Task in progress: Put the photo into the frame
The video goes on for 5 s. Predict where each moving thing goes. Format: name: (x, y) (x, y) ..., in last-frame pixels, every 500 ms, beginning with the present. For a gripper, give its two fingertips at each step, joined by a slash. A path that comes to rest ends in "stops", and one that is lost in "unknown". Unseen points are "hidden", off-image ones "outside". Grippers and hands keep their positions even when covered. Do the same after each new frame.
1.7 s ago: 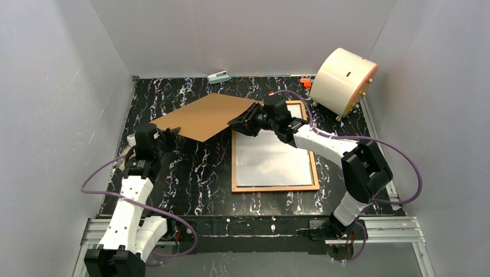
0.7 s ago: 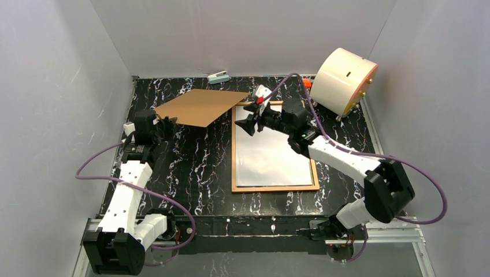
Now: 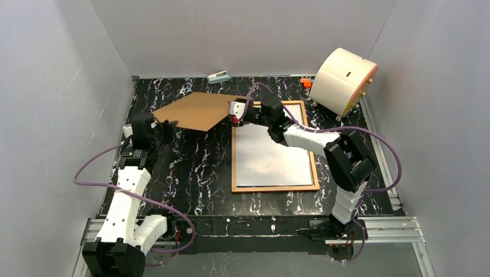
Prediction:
brown backing board: (200, 109) (201, 111) (199, 105) (207, 86) (216, 64) (239, 79) (259, 126) (273, 139) (287, 138) (284, 139) (278, 142)
wooden picture frame: (272, 145) (272, 145) (272, 145) (272, 145) (272, 145) (272, 145) (272, 145) (272, 145) (272, 145) (270, 145) (259, 146)
robot's left gripper: (176, 122)/(176, 121) (177, 123)/(177, 122) (174, 117)/(170, 102) (169, 86)/(170, 63) (162, 75)/(173, 59) (157, 93)/(177, 80) (177, 123)/(196, 112) (205, 142)/(221, 134) (228, 145)/(238, 142) (230, 146)/(234, 145) (223, 145)/(226, 145)
robot's right gripper: (225, 115)/(228, 103) (220, 116)/(220, 112) (219, 109)/(219, 109) (220, 98)/(220, 98) (236, 73)/(236, 73) (261, 83)/(261, 83) (278, 124)/(278, 124) (303, 122)/(303, 122) (311, 125)/(311, 125) (307, 127)/(307, 127) (304, 128)/(304, 128)

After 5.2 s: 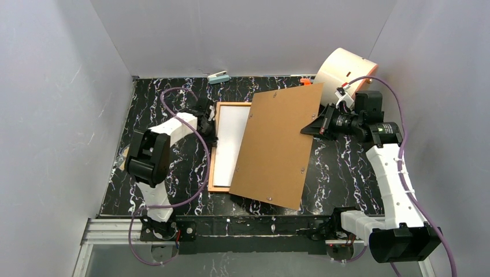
brown backing board: (276, 144) (267, 142) (258, 145) (251, 145) (247, 143) (246, 140) (244, 140) (242, 140) (242, 142) stops
wooden picture frame: (252, 146) (243, 148) stops
robot's left gripper: (212, 146)/(215, 145) (196, 141)/(208, 139) (196, 141)/(207, 138) (196, 146)/(205, 143) (198, 153)/(203, 151) stops
robot's right gripper: (301, 131)/(301, 131) (293, 127)/(293, 127) (283, 126)/(283, 126) (274, 127)/(274, 127) (271, 125)/(271, 125) (269, 121)/(269, 121) (267, 122)/(267, 122) (263, 120)/(264, 121) (262, 121)/(267, 128) (263, 130)/(270, 136) (260, 130)/(268, 135)

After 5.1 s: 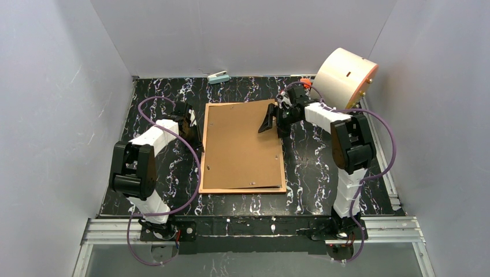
robot's left gripper: (198, 152)/(203, 151) (198, 153)/(203, 151) (198, 154)/(203, 152) (197, 153)/(204, 151) (197, 154)/(204, 152) (199, 160)/(205, 158) (197, 165)/(202, 163) (201, 169)/(203, 167) stops
robot's right gripper: (259, 132)/(270, 137) (258, 132)/(274, 136) (261, 135)/(276, 138) (263, 135)/(279, 137) (266, 139)/(272, 139) (255, 143)/(258, 144) (223, 164)/(226, 165) (212, 168)/(214, 169) (208, 167)/(210, 168) (207, 167)/(208, 167) (206, 167)/(206, 167)

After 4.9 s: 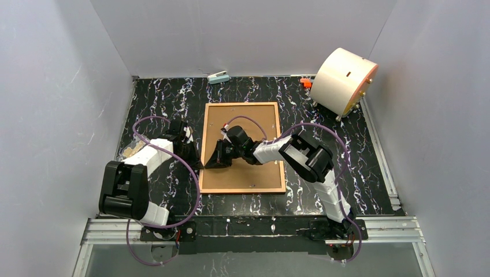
robot's left gripper: (201, 168)/(203, 168) (200, 168)/(202, 167) (200, 163)/(203, 163) (201, 156)/(208, 153) (205, 159)/(207, 158) (205, 166)/(214, 162) (205, 156)/(210, 153) stops
robot's right gripper: (206, 167)/(206, 167) (208, 166)/(208, 166) (214, 156)/(215, 156) (226, 152)/(229, 152) (231, 153)/(233, 154) (221, 149)/(227, 151) (213, 139)/(216, 140) (212, 137)/(215, 138) (209, 136)/(212, 137) stops

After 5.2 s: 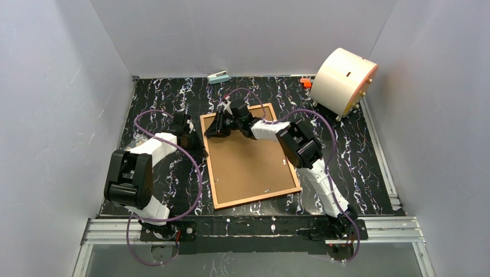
robot's left gripper: (205, 155)/(207, 154) (204, 155)/(206, 154) (205, 155)/(206, 154) (204, 155)/(206, 154) (204, 155)/(207, 153) (205, 167)/(208, 165) stops
robot's right gripper: (205, 134)/(207, 135) (205, 135)/(207, 135) (206, 136)/(207, 136) (206, 136)/(209, 137) (224, 147)/(229, 149) (218, 176)/(223, 178) (211, 179)/(216, 182) (209, 179)/(215, 181) (216, 179)/(222, 181) (249, 142)/(255, 146) (241, 123)/(246, 126)

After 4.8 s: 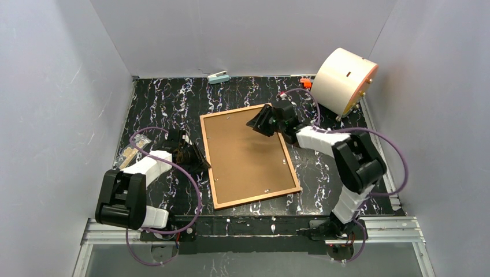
robot's right gripper: (247, 124)/(253, 129) (236, 124)/(240, 127) (226, 117)/(230, 120) (225, 115)/(228, 117) (222, 112)/(226, 114) (223, 119)/(227, 120) (224, 115)/(228, 116) (221, 113)/(227, 113) (222, 114)/(228, 115) (222, 113)/(227, 113) (234, 102)/(244, 103)

